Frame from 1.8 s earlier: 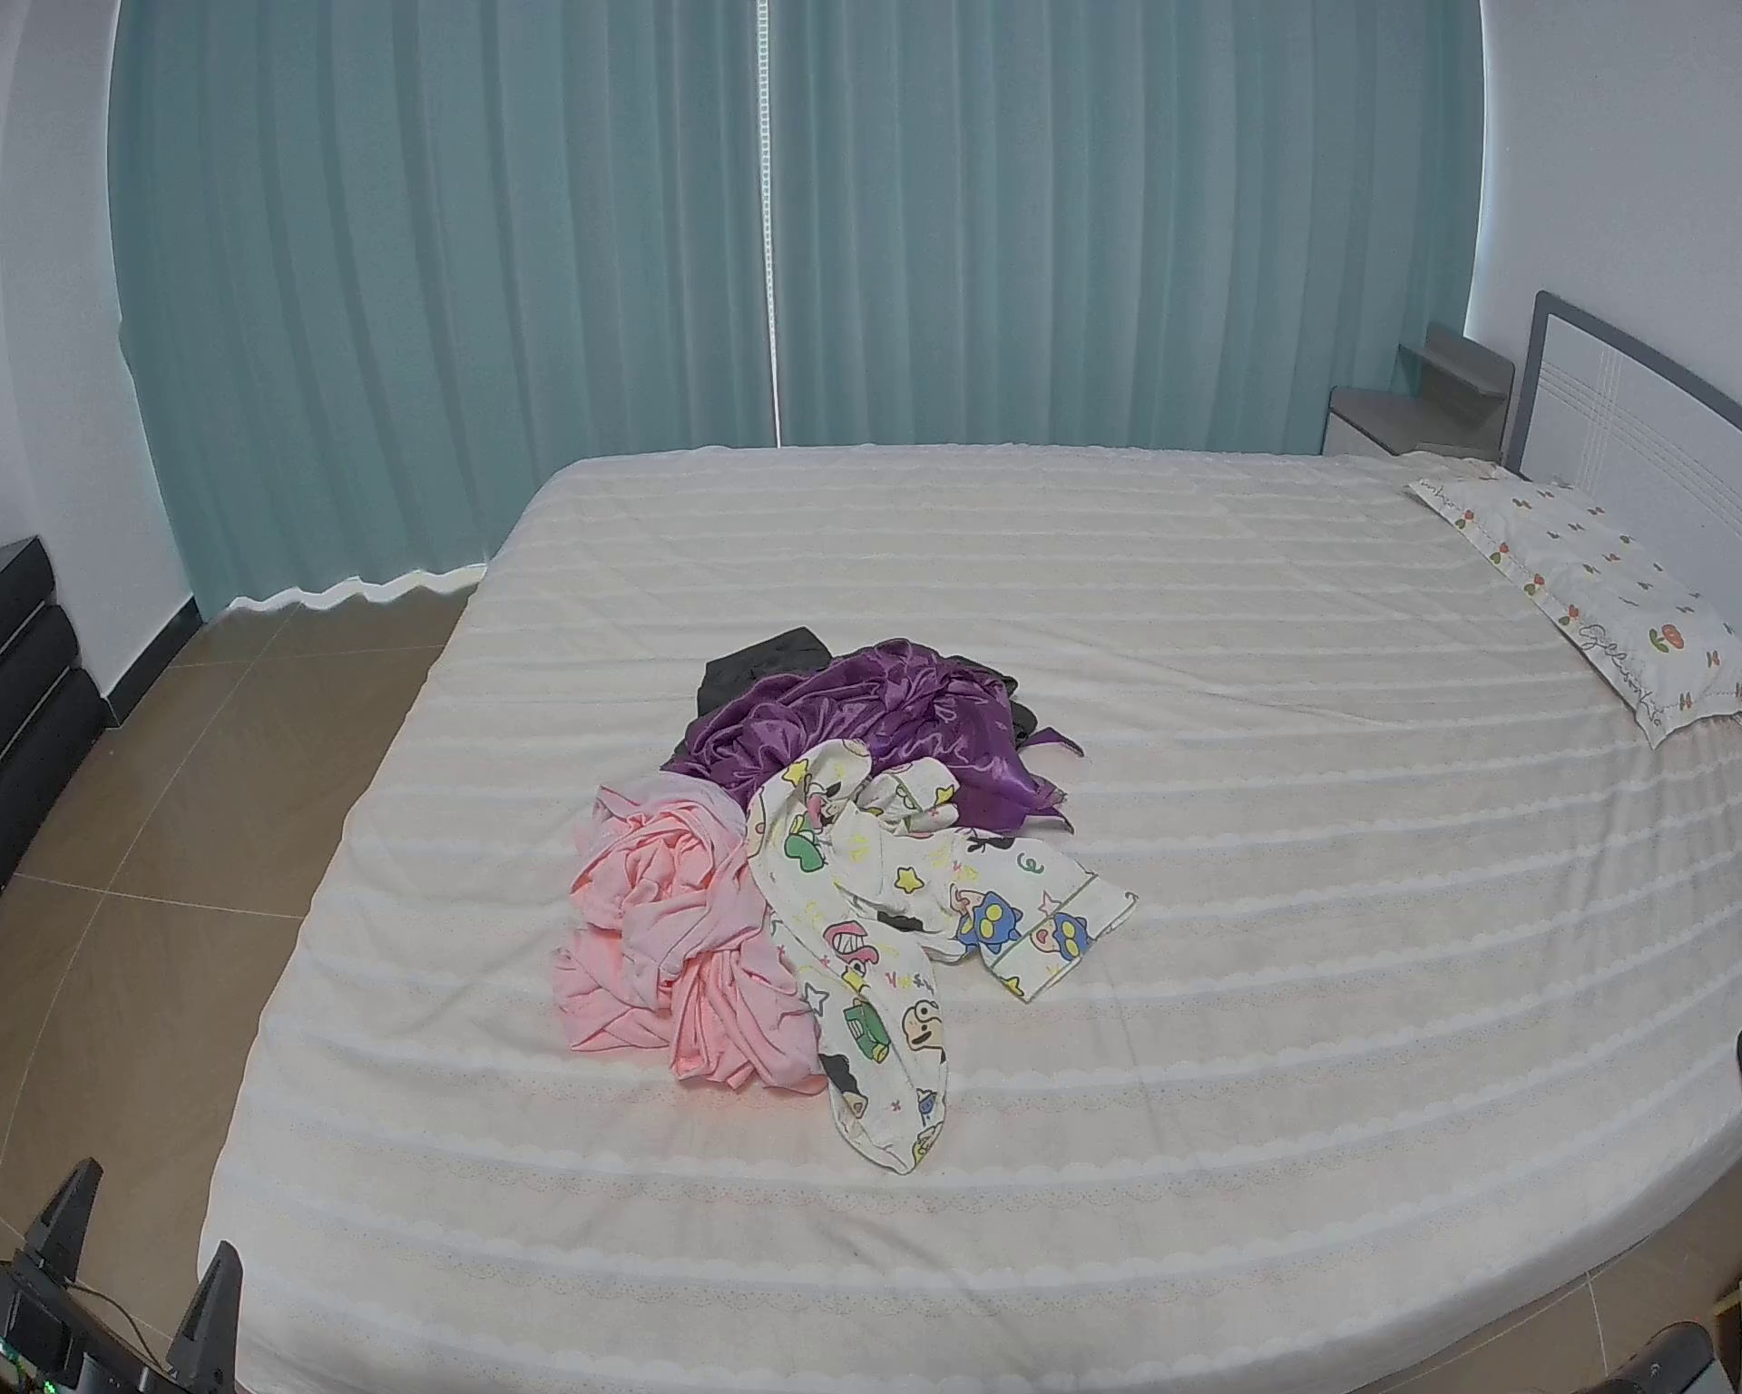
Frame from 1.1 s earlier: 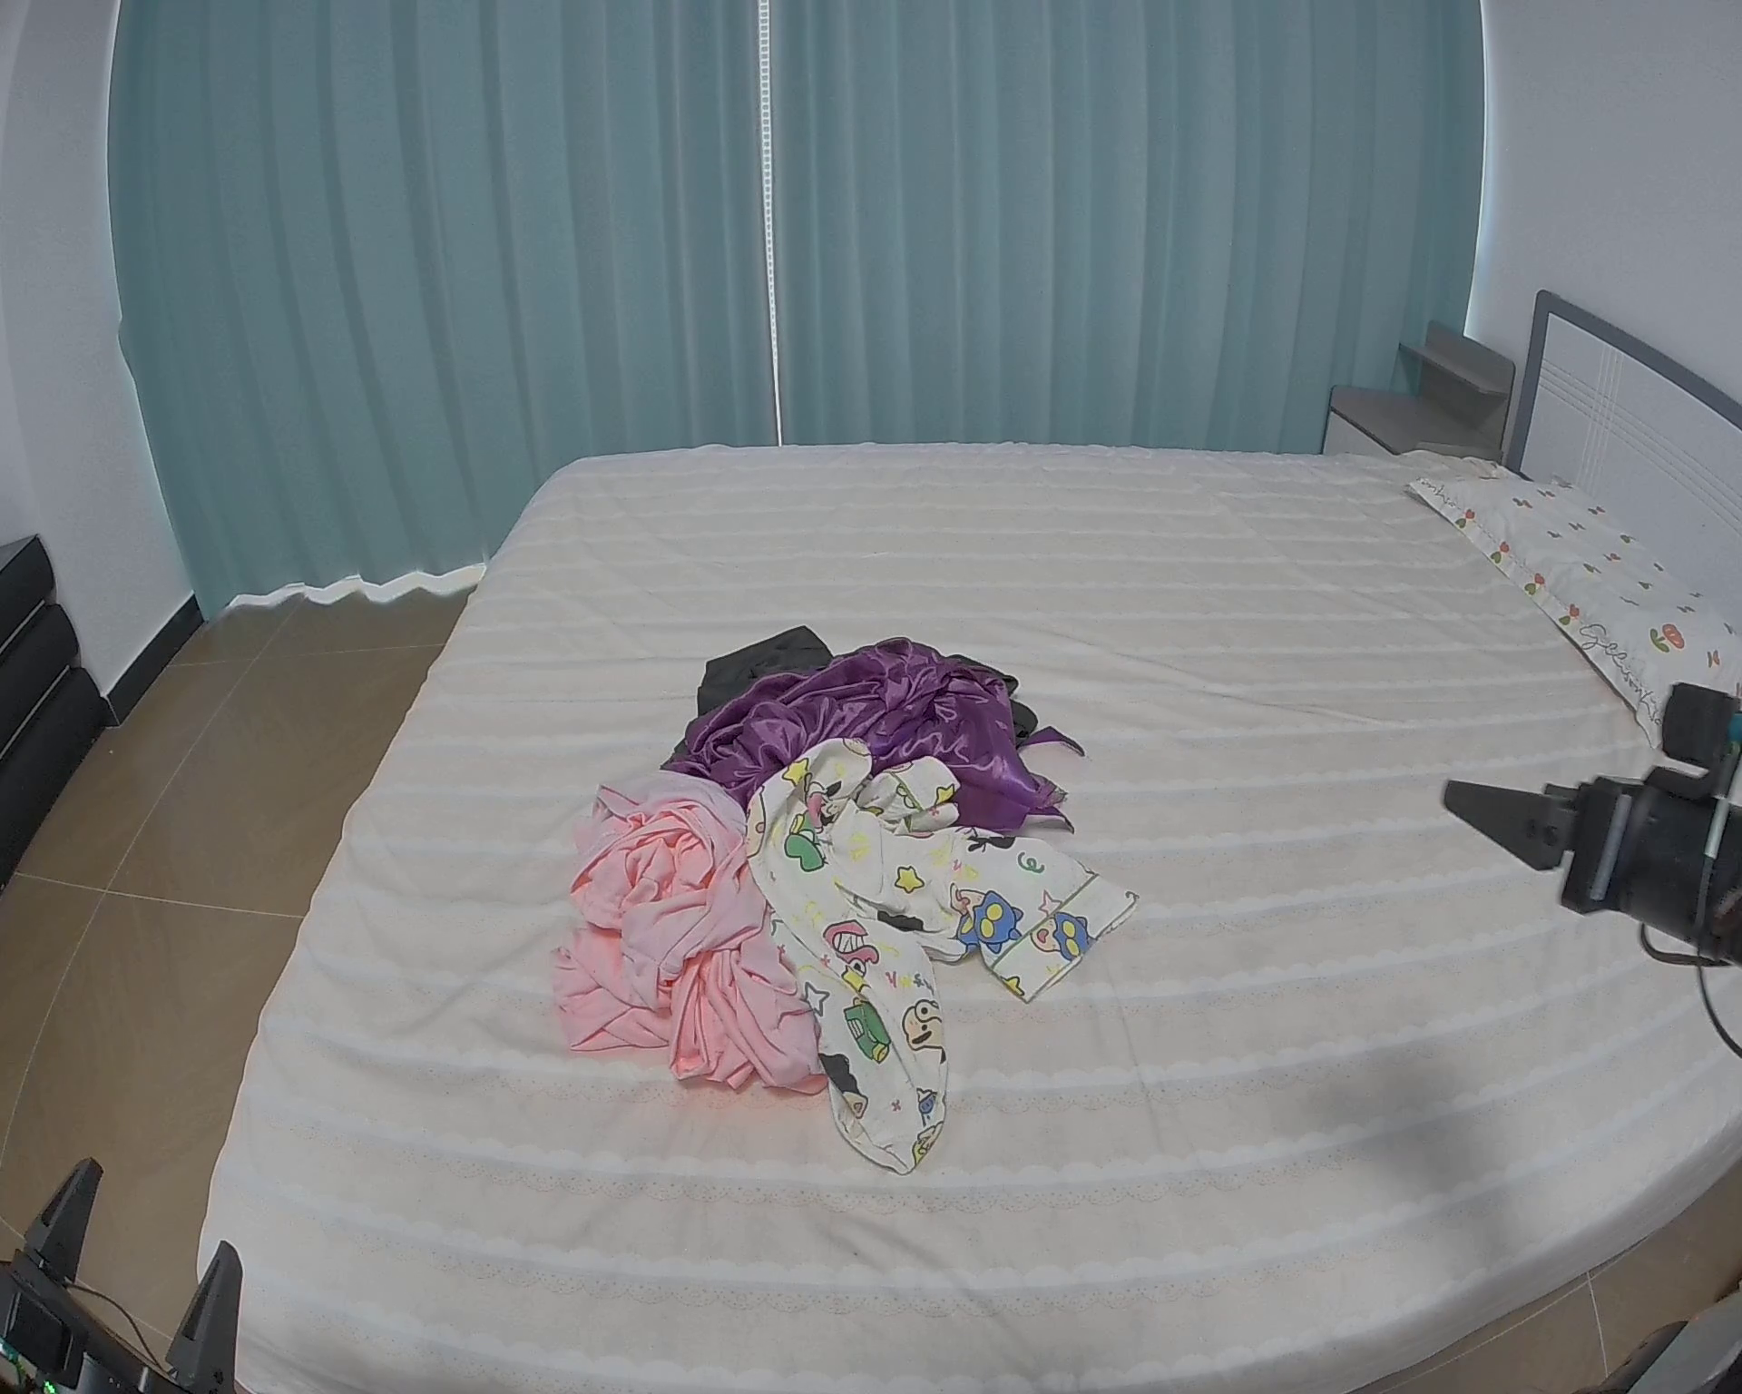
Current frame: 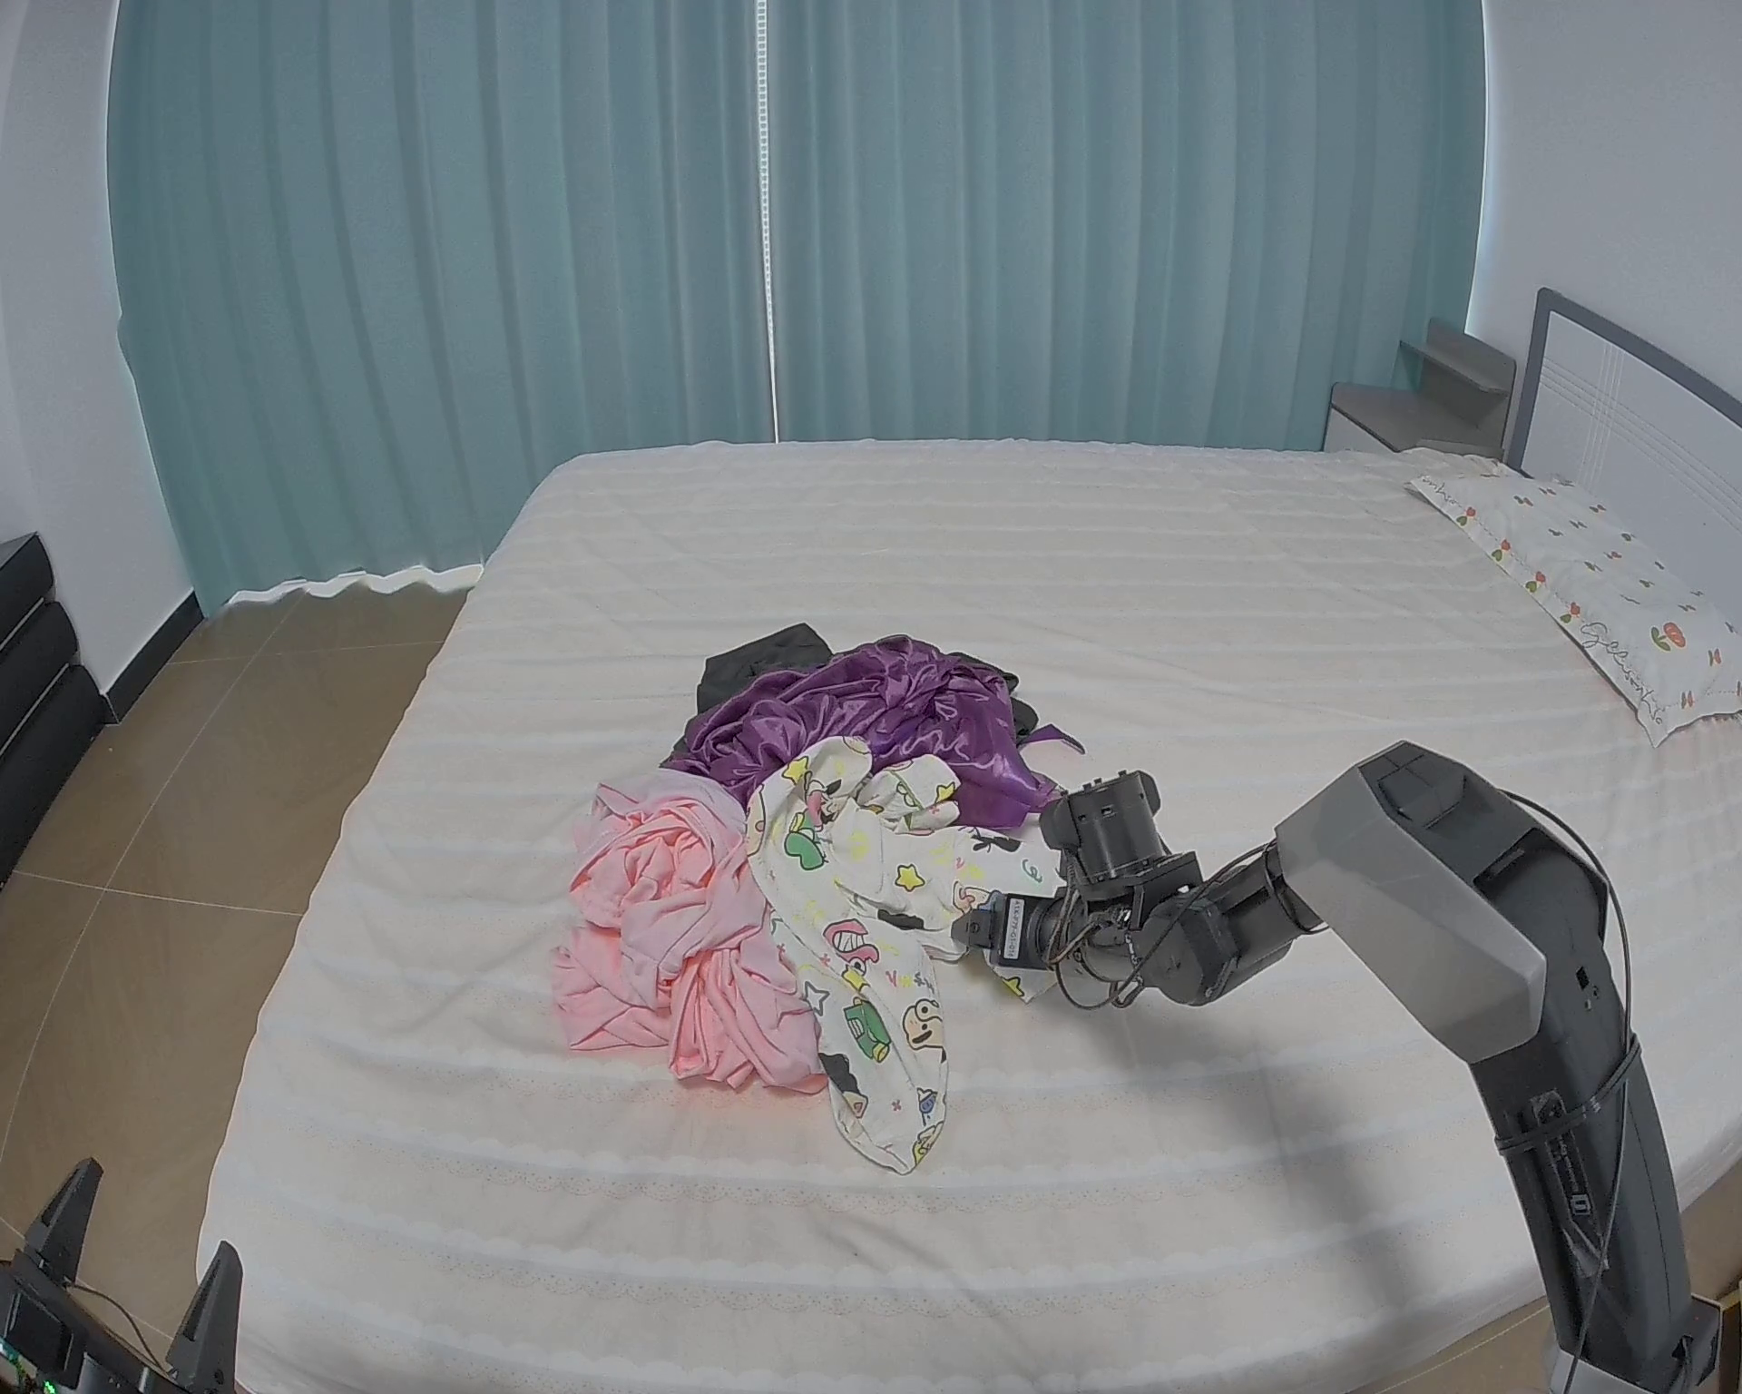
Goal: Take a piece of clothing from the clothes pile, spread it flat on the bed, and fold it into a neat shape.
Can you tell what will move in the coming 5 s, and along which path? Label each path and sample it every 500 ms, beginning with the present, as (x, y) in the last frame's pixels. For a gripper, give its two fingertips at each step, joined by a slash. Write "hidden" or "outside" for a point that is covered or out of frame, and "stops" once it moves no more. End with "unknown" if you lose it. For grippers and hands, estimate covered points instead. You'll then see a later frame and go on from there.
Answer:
white cartoon-print pajama shirt: (896, 920) (898, 923) (906, 928) (939, 945) (991, 937) (1023, 906) (1047, 879) (1044, 867) (1036, 873) (1040, 864) (1050, 834)
robot's left gripper: (99, 1166)/(227, 1245) (99, 1166)/(227, 1245) (99, 1166)/(227, 1245) (99, 1165)/(227, 1245) (93, 1158)/(229, 1247) (68, 1021)/(169, 1195) (395, 873)/(504, 1006) (822, 892)/(988, 956) (884, 887)/(1053, 903) (813, 878)/(972, 885) (800, 950)/(949, 960)
robot's right gripper: (964, 931)/(1071, 942) (1017, 945)/(1027, 946) (1058, 981)/(1066, 982) (1155, 993)/(1164, 993) (1179, 780)/(1188, 780) (1162, 619)/(1171, 622) (1119, 568)/(1129, 572) (1091, 554)/(1101, 558) (1082, 573)/(1092, 577) (1084, 573)/(1094, 577) (1114, 506)/(1124, 511)

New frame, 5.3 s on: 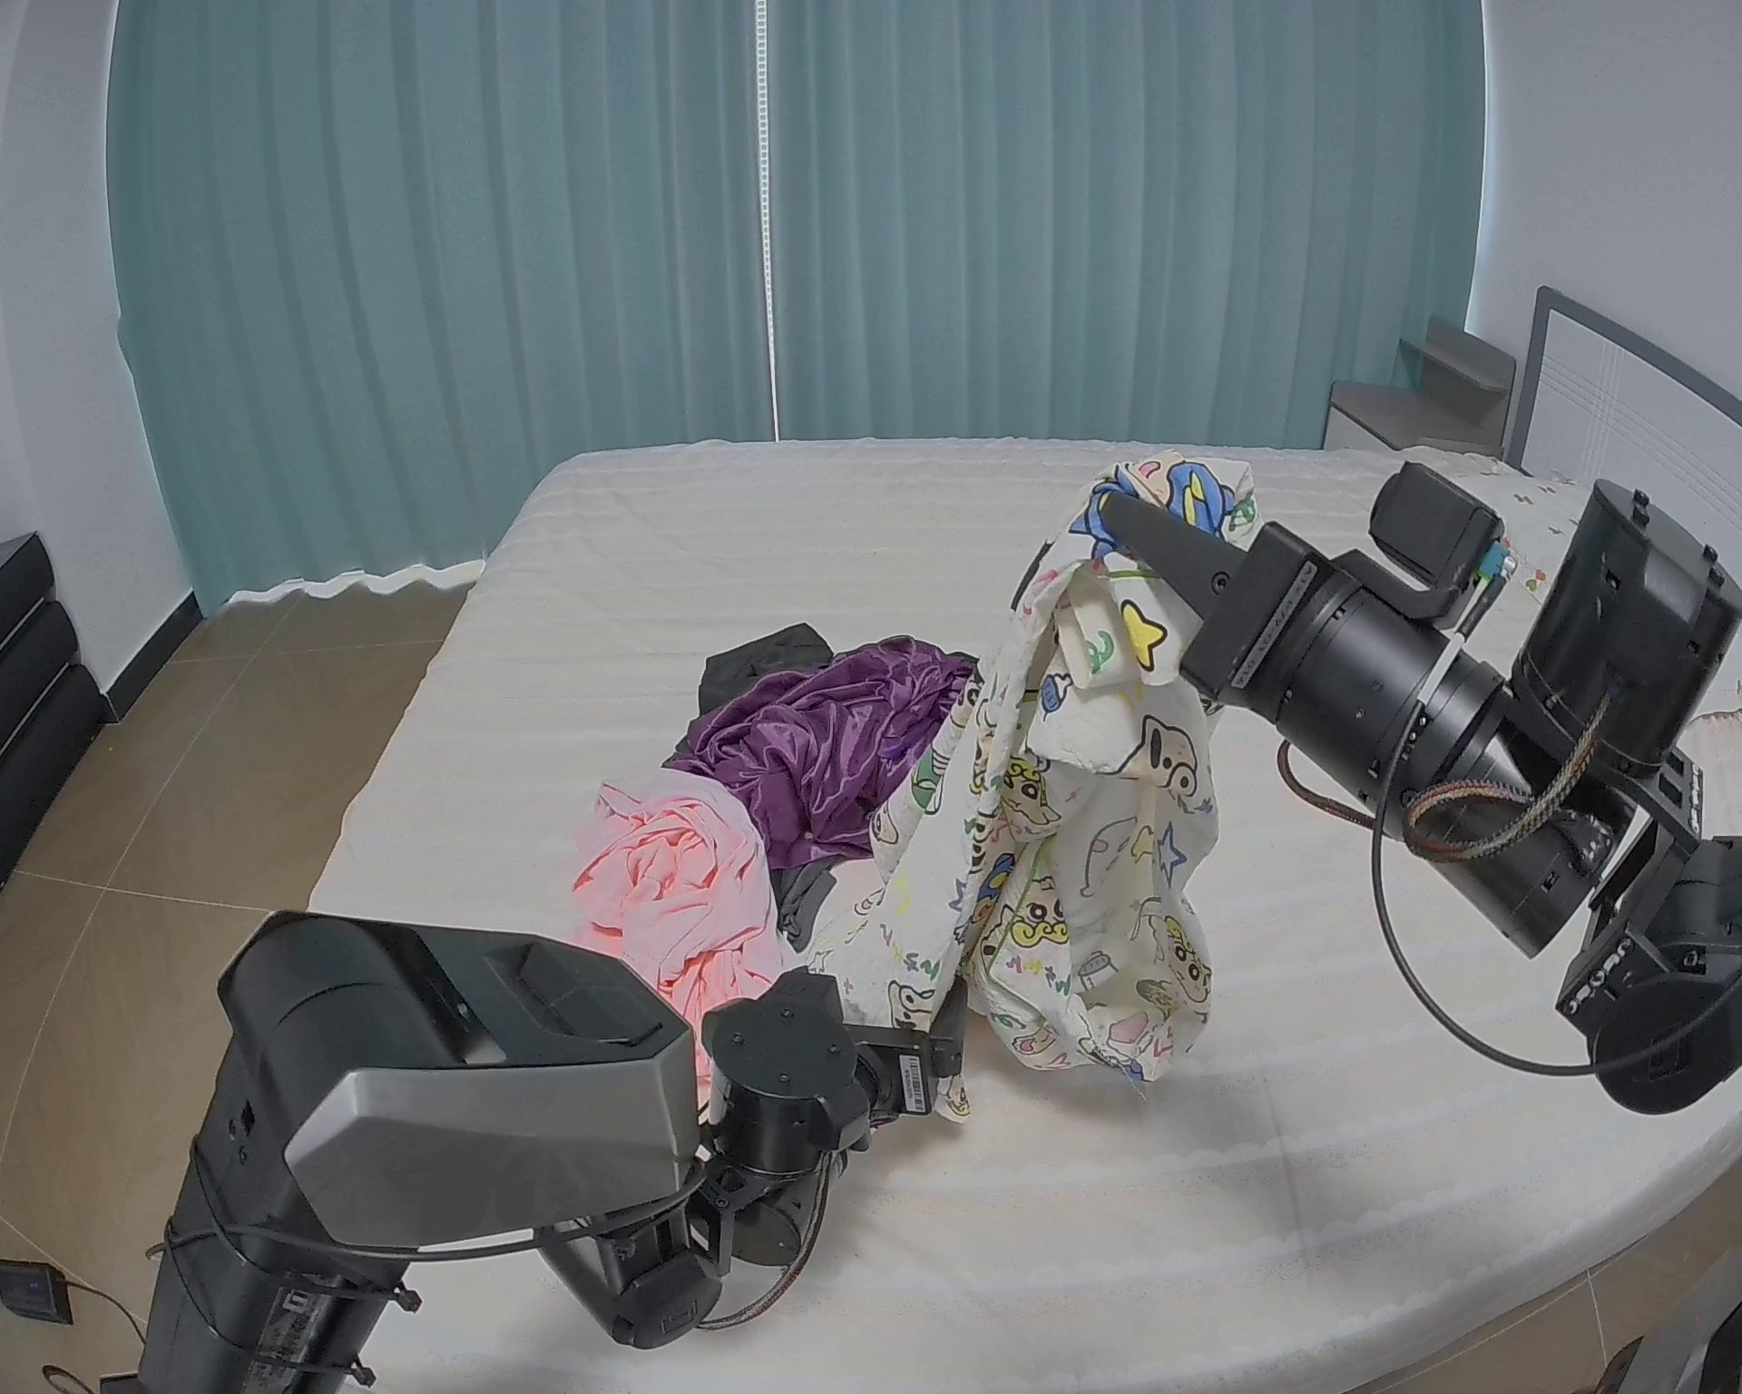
white cartoon-print pajama shirt: (1053, 822) (1071, 881) (1048, 841) (1006, 758) (1001, 780) (1037, 850) (1072, 838) (1081, 849) (1068, 859) stops
robot's left gripper: (804, 977)/(944, 984) (812, 1034)/(819, 1034) (662, 825)/(669, 824) (556, 541)/(564, 538) (559, 725)/(566, 721) (611, 809)/(618, 806) (649, 833)/(656, 830) (680, 806)/(688, 802) (718, 764)/(726, 761) (739, 762)/(747, 758) (742, 746)/(750, 742)
robot's right gripper: (1118, 506)/(1127, 511) (1191, 574)/(1200, 579) (1297, 635)/(1305, 639) (1378, 436)/(1386, 443) (1335, 592)/(1342, 597) (1317, 630)/(1324, 636) (1360, 604)/(1366, 610) (1363, 616)/(1369, 622) (1364, 620)/(1370, 626) (1388, 600)/(1393, 606) (1399, 585)/(1405, 592)

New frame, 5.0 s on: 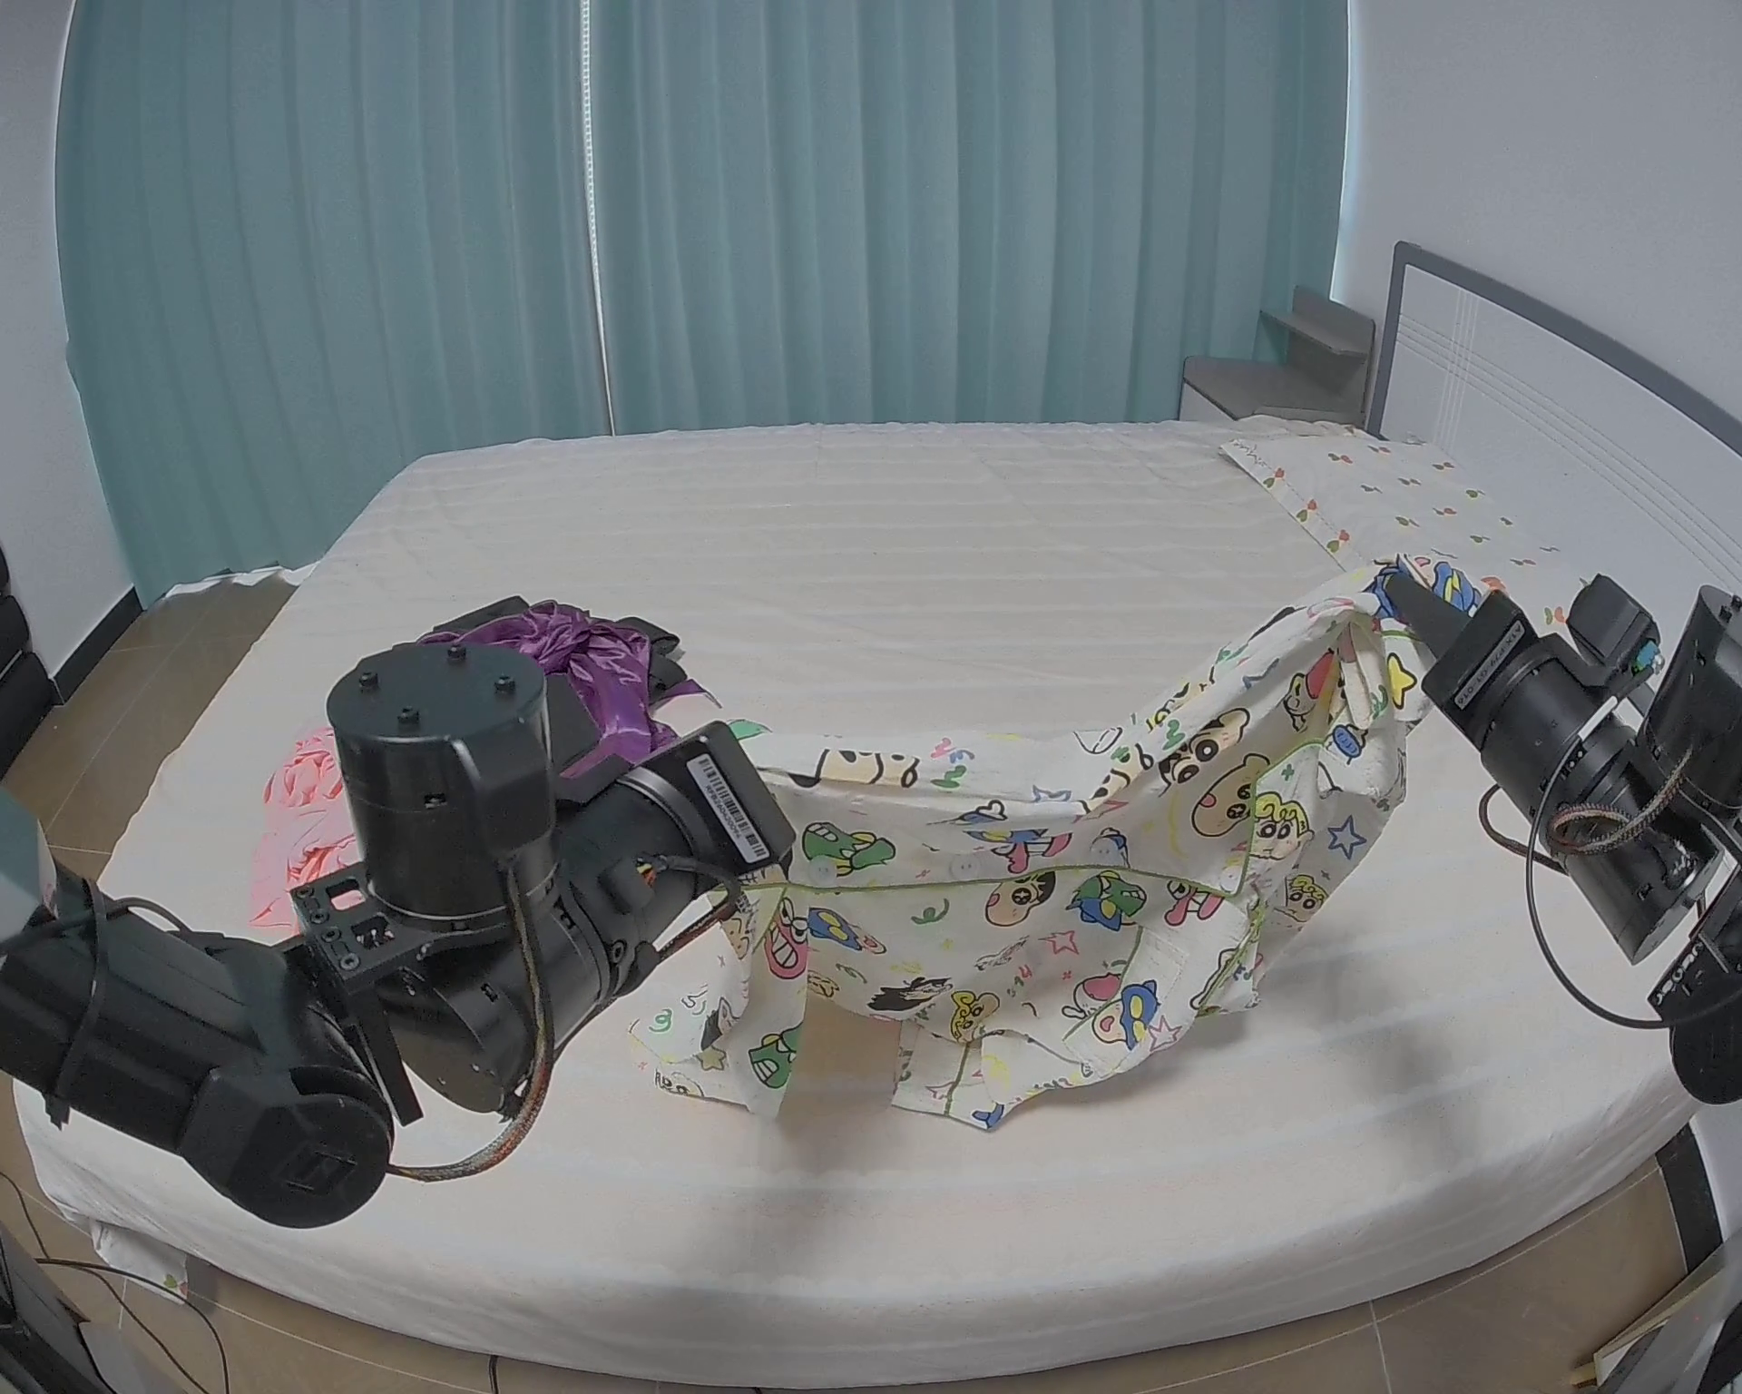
white cartoon-print pajama shirt: (1062, 868) (1067, 857) (1059, 814) (1035, 858) (1008, 892) (989, 912) (1030, 1012) (1058, 1035) (1055, 1052) (1053, 1070) (1036, 1108)
robot's left gripper: (742, 746)/(750, 742) (709, 746)/(716, 742) (587, 702)/(595, 698) (418, 706)/(425, 703) (374, 759)/(381, 757) (283, 757)/(287, 756) (357, 899)/(364, 901) (516, 965)/(525, 966) (638, 872)/(646, 871) (724, 855)/(731, 854) (720, 898)/(807, 881)
robot's right gripper: (1399, 585)/(1405, 592) (1420, 587)/(1426, 594) (1490, 579)/(1493, 585) (1571, 587)/(1572, 589) (1613, 592)/(1613, 593) (1686, 570)/(1683, 571) (1648, 649)/(1647, 649) (1552, 722)/(1554, 723) (1485, 699)/(1488, 701) (1380, 731)/(1383, 733) (1307, 790)/(1322, 796)

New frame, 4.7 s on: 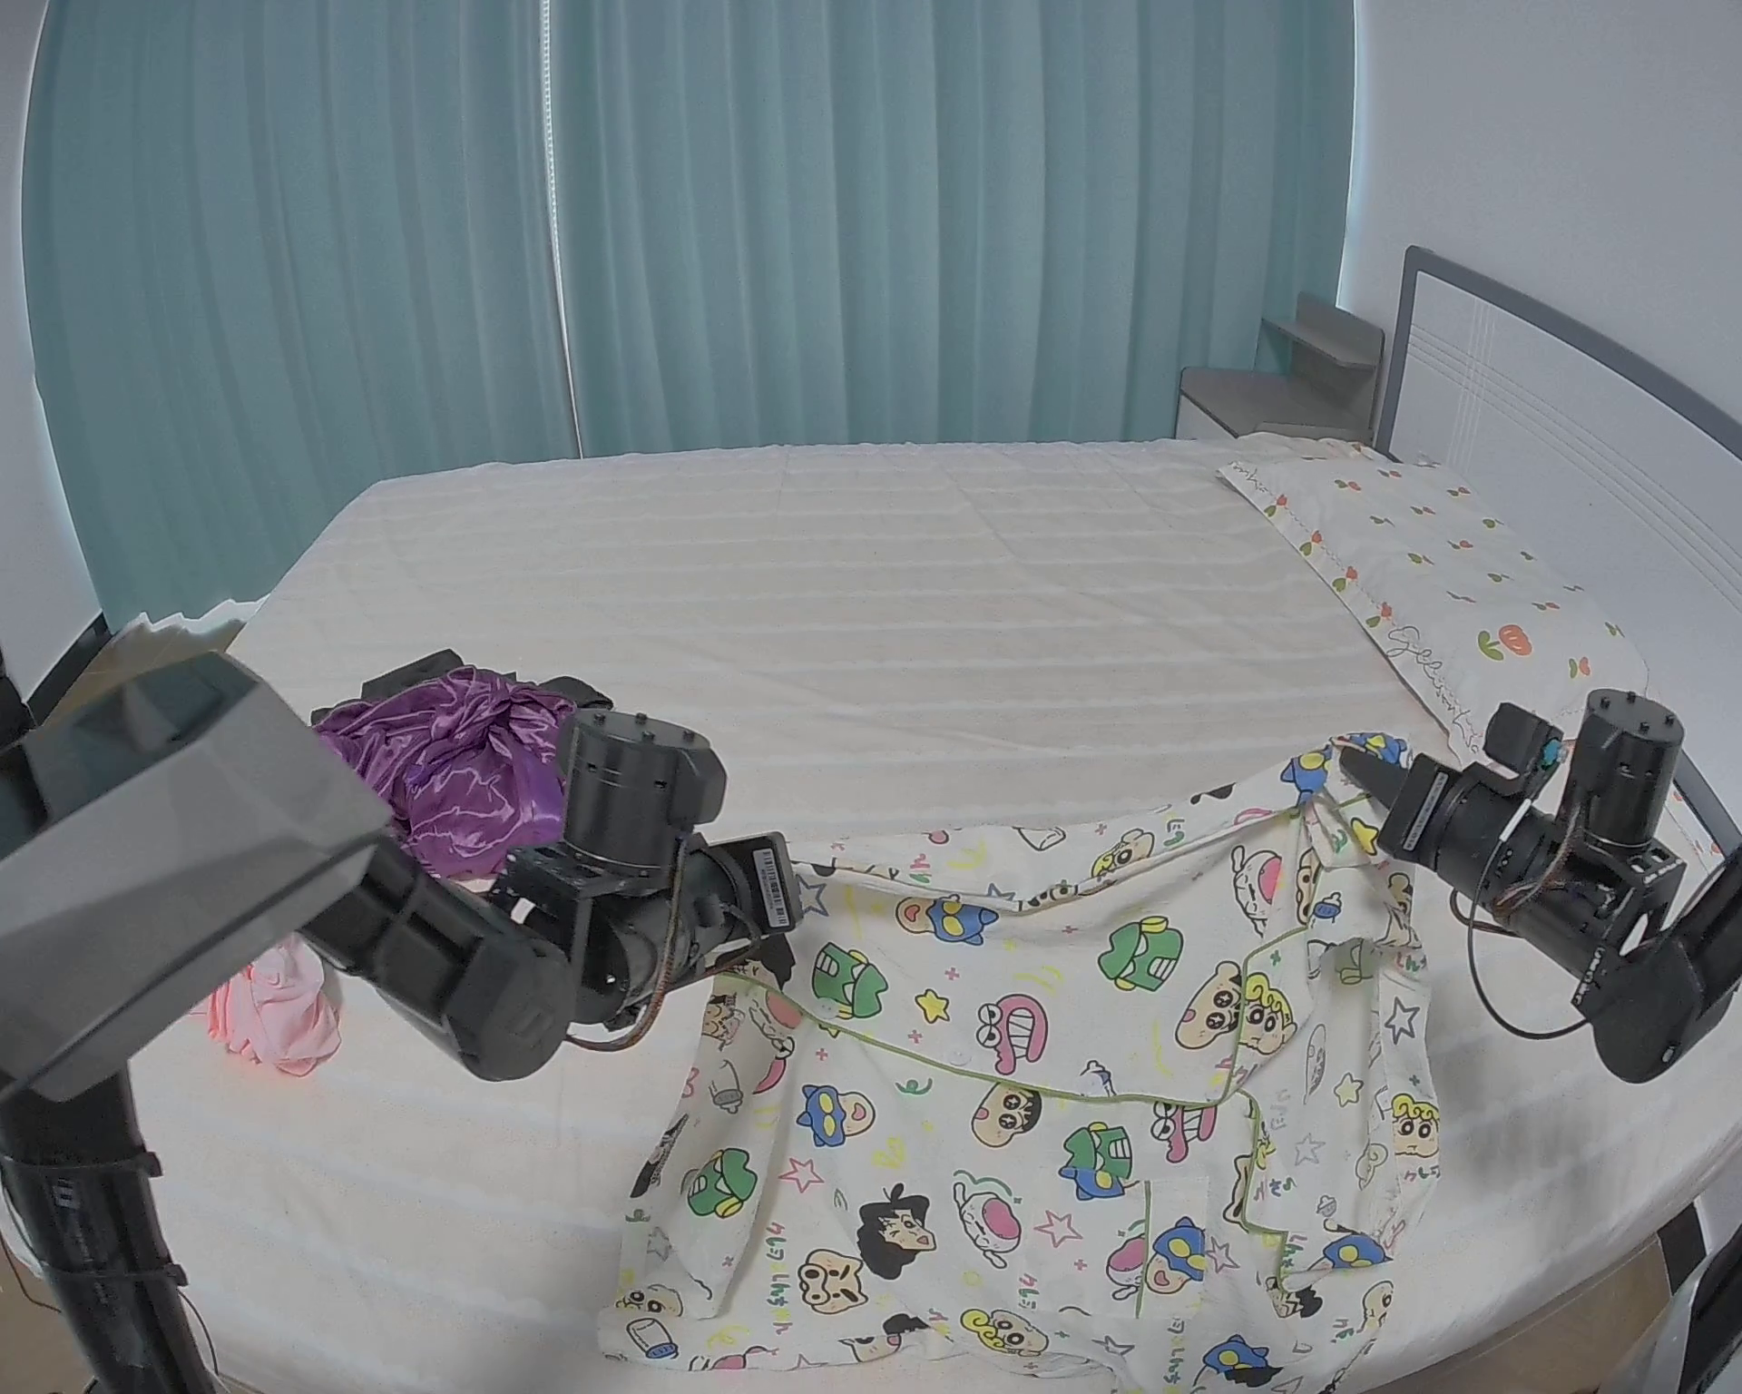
white cartoon-print pajama shirt: (1042, 1084) (1032, 1124) (1020, 1113) (1018, 1111) (1018, 1111) (1020, 1111) (1032, 1111) (1044, 1111) (1059, 1108) (1081, 1100) (1081, 1100)
robot's left gripper: (751, 869)/(758, 868) (693, 893)/(811, 864) (620, 859)/(726, 822) (581, 865)/(682, 820) (580, 961)/(674, 890) (604, 983)/(684, 893) (621, 1002)/(705, 914) (607, 1021)/(698, 942) (601, 1046)/(698, 976) stops
robot's right gripper: (1343, 761)/(1347, 763) (1266, 792)/(1337, 819) (1319, 827)/(1396, 867) (1350, 956)/(1418, 985) (1358, 1053)/(1422, 1063) (1333, 1085)/(1390, 1087) (1407, 1053)/(1410, 1054) (1466, 999)/(1469, 1000) (1493, 972)/(1495, 973) (1507, 956)/(1514, 960) (1493, 888)/(1559, 925)

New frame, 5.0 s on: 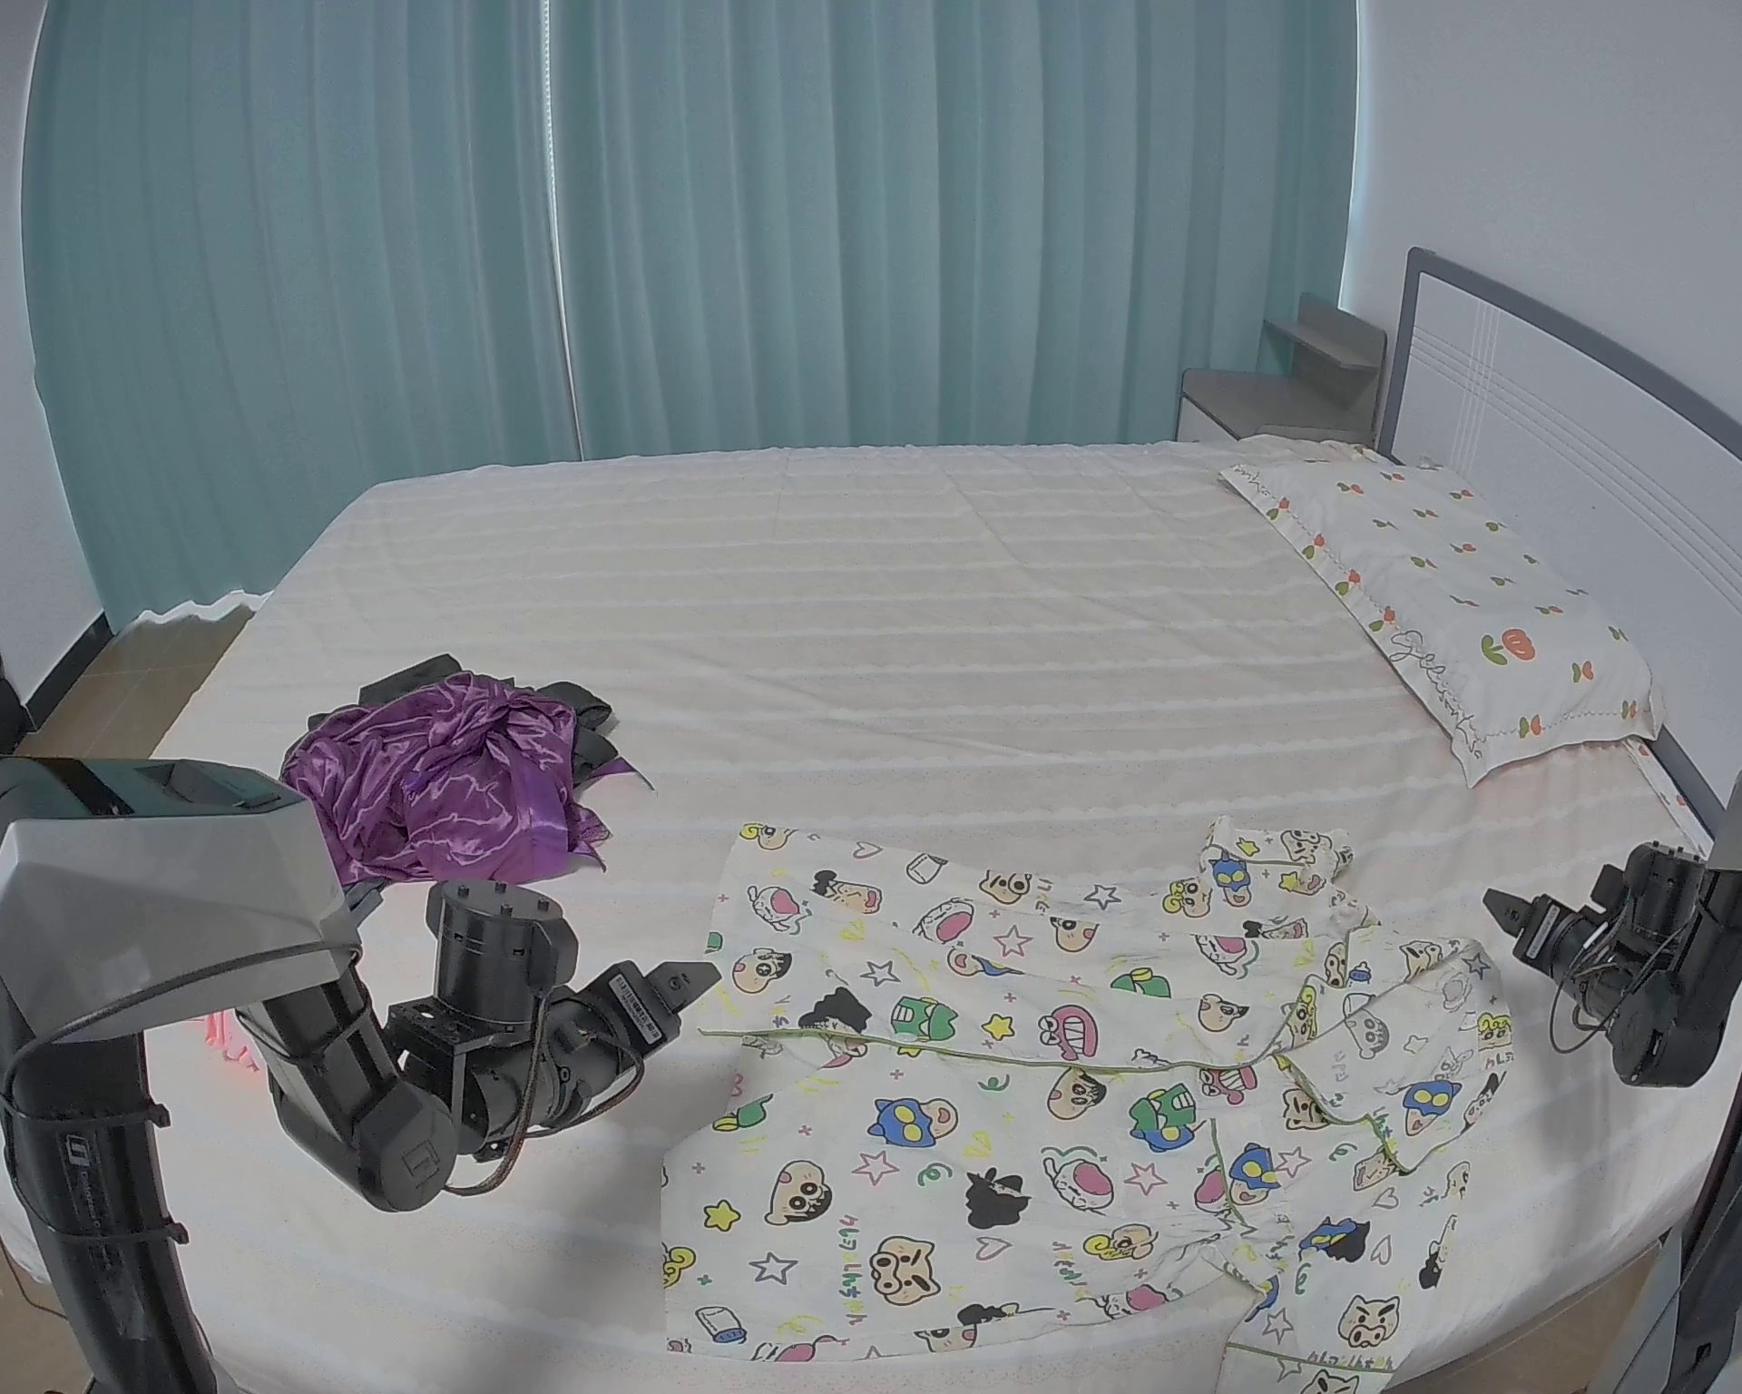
white cartoon-print pajama shirt: (1081, 1100) (1081, 1100) (1081, 1099) (1083, 1096) (1086, 1089) (1090, 1080) (1092, 1081) (1092, 1084) (1081, 1027) (1078, 956) (1078, 948)
robot's left gripper: (614, 1046)/(709, 976) (627, 1047)/(717, 974) (626, 1059)/(714, 985) (623, 1064)/(711, 990) (618, 1058)/(706, 983) (615, 1055)/(701, 980) (613, 1054)/(699, 978) (618, 1059)/(706, 985) (637, 1086)/(730, 1016) stops
robot's right gripper: (1493, 888)/(1559, 925) (1410, 796)/(1472, 850) (1317, 813)/(1379, 865) (1314, 841)/(1328, 853) (1348, 752)/(1350, 754) (1357, 717)/(1359, 720) (1337, 700)/(1384, 759) (1348, 760)/(1404, 826) (1387, 903)/(1452, 954) (1366, 1118)/(1446, 1115) (1324, 1212)/(1417, 1188)

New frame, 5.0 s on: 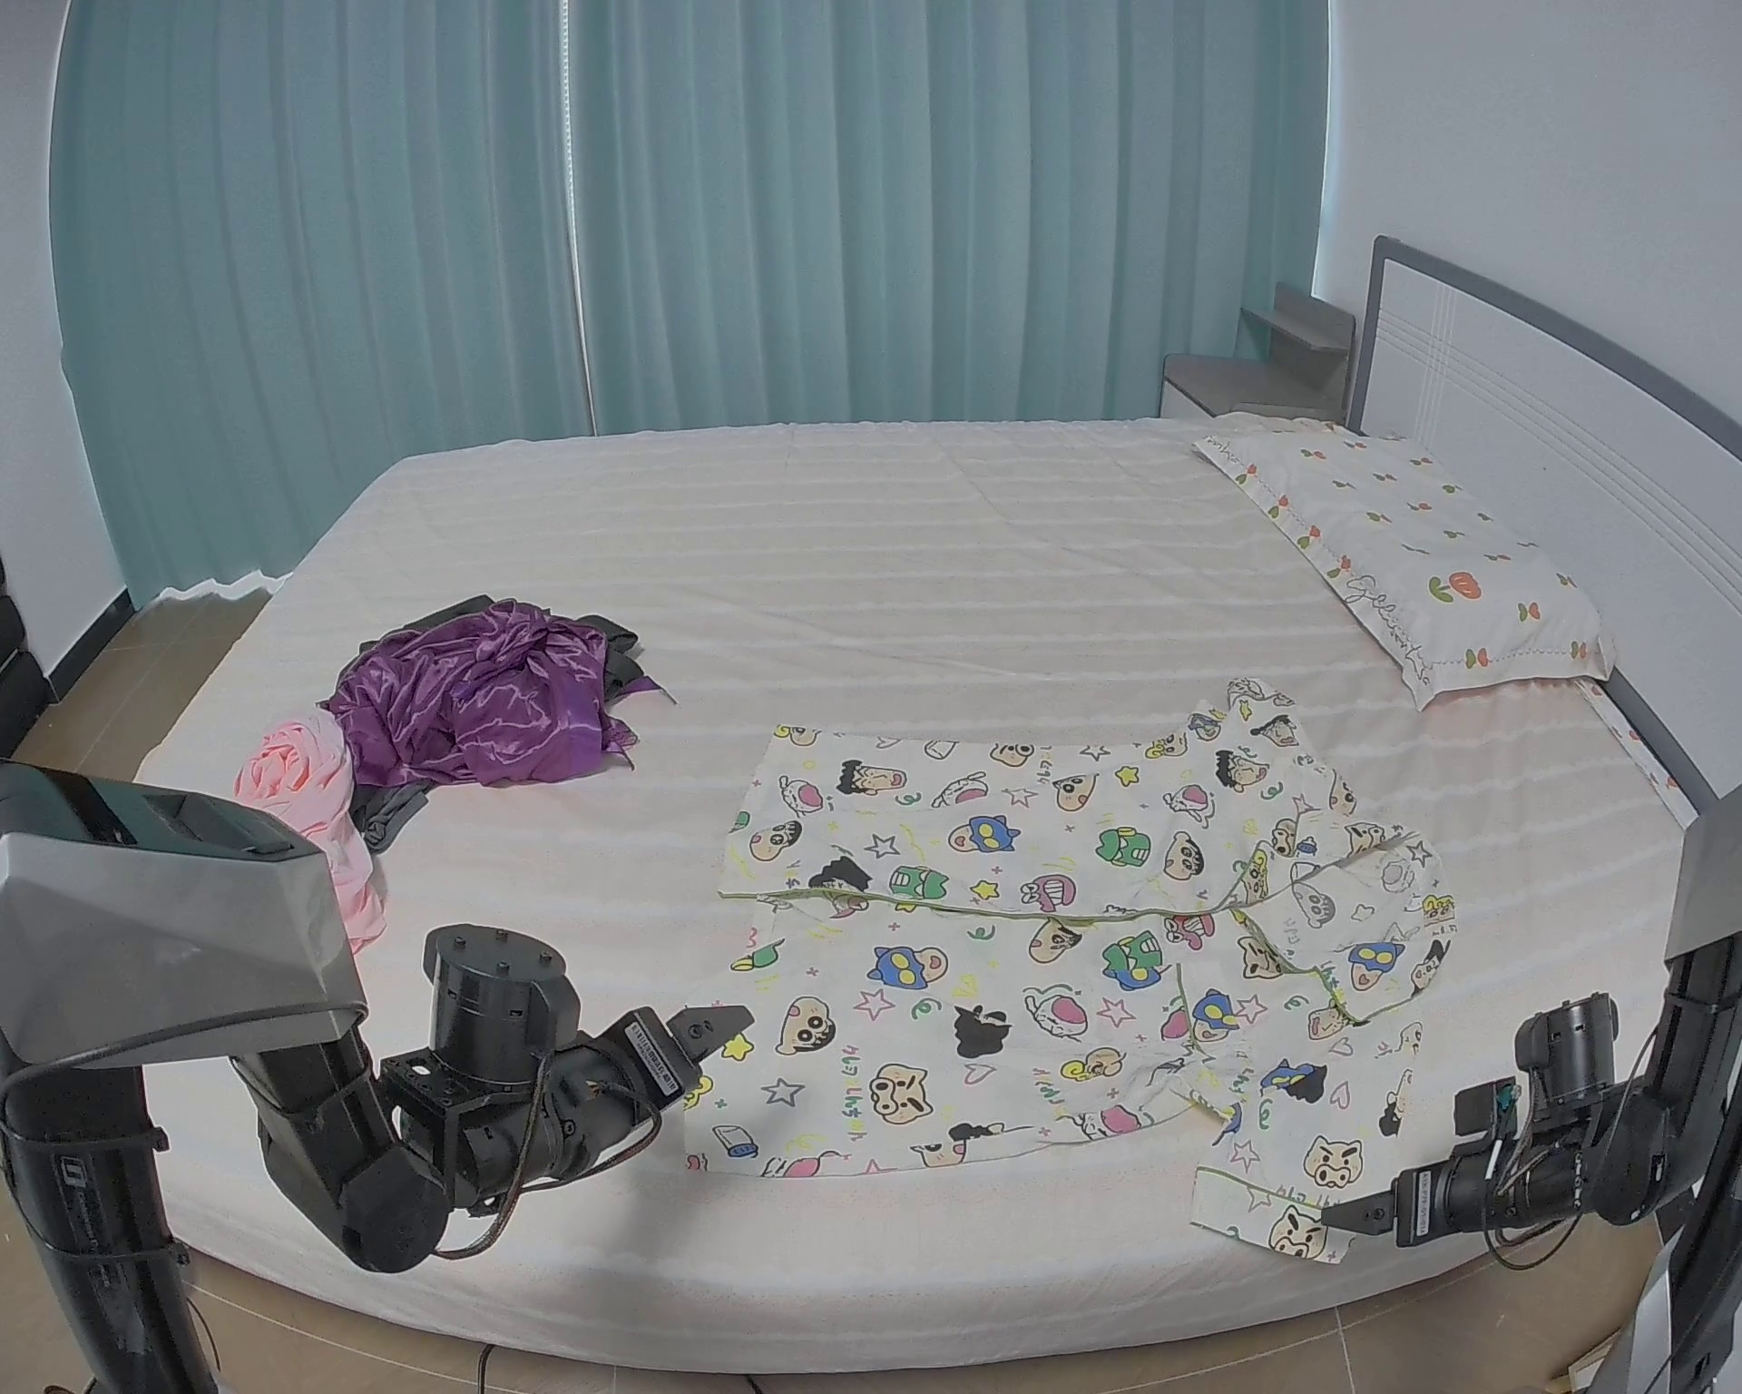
white cartoon-print pajama shirt: (1078, 948) (1078, 948) (1081, 949) (1086, 951) (1097, 954) (1102, 956) (1103, 957) (1105, 965) (1111, 977) stops
robot's left gripper: (646, 1086)/(741, 1017) (646, 1067)/(739, 997) (644, 1066)/(737, 996) (646, 1072)/(740, 1004) (650, 1105)/(755, 1053) (671, 1127)/(785, 1101) (736, 1124)/(775, 1116) (716, 1173)/(722, 1173) (689, 1203)/(695, 1204) (639, 1192)/(724, 1193) (652, 1042)/(754, 987)
robot's right gripper: (1324, 1212)/(1417, 1188) (1293, 1206)/(1389, 1176) (1342, 1210)/(1347, 1208) (1384, 1226)/(1388, 1224) (1434, 1214)/(1439, 1212) (1439, 1214)/(1444, 1212) (1437, 1218)/(1442, 1216) (1439, 1238)/(1444, 1236) (1449, 1261)/(1454, 1259) (1419, 1298)/(1502, 1247) (1376, 1256)/(1467, 1206)

